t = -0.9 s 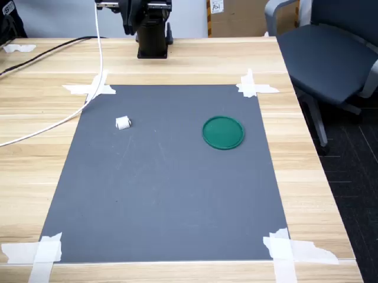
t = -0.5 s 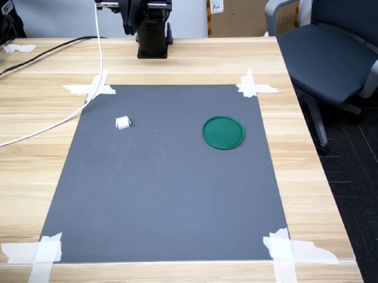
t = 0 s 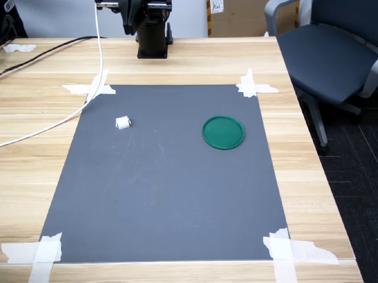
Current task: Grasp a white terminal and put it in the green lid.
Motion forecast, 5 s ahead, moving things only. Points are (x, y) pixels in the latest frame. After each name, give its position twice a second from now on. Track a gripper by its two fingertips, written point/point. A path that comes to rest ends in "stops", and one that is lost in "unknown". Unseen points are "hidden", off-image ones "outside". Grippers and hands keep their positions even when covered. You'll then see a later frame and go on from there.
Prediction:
gripper: (133, 33)/(133, 33) (135, 33)/(135, 33) (120, 34)/(120, 34) (132, 79)/(132, 79) (127, 94)/(127, 94) (118, 98)/(115, 100) (126, 94)/(110, 110) (122, 106)/(108, 123) (127, 110)/(115, 128) (128, 114)/(115, 131) (129, 114)/(117, 129)

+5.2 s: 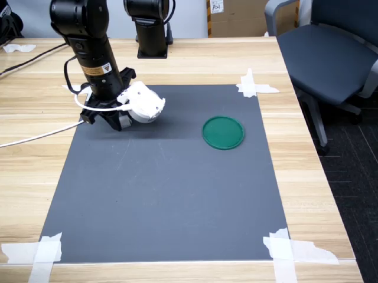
white terminal block: (123, 121) (124, 119) (141, 108) (169, 114) (197, 119) (220, 124) (222, 127) stops
gripper: (128, 115)/(118, 128) (129, 113)/(118, 126) (144, 104)/(131, 115) (196, 96)/(187, 108) (226, 108)/(218, 121) (218, 116)/(212, 130) (222, 115)/(214, 135) (232, 114)/(224, 123) (186, 91)/(185, 91) (163, 52)/(163, 52) (143, 17)/(142, 17)

